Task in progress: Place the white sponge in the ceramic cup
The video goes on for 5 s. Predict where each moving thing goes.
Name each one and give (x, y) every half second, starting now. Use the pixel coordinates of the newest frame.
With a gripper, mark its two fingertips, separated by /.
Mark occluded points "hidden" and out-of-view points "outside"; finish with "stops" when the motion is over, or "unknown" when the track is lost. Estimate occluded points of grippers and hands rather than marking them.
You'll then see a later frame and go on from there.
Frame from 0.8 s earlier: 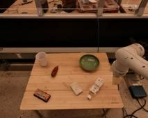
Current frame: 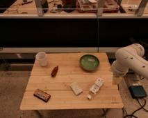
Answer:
robot's right gripper: (114, 84)/(110, 70) (114, 84)/(110, 70) (113, 83)/(110, 70) (107, 79)/(106, 66) (106, 79)/(105, 66) (94, 86)/(94, 76) (87, 96)/(88, 80) (79, 99)/(82, 83) (74, 95)/(79, 80) (75, 95)/(79, 81) (75, 92)/(80, 78)

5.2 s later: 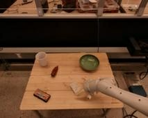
white sponge: (76, 88) (76, 88) (76, 88) (66, 85) (50, 75) (38, 61) (38, 59) (37, 54) (38, 49) stops
robot's right gripper: (76, 92)/(81, 78) (74, 94)/(79, 80) (73, 92)/(76, 83) (65, 84)/(66, 83) (48, 74)/(49, 73) (38, 58)/(38, 58) (38, 57)/(38, 56) (37, 52)/(37, 51) (38, 48)/(38, 48) (37, 48)/(37, 47) (37, 50)/(38, 46)

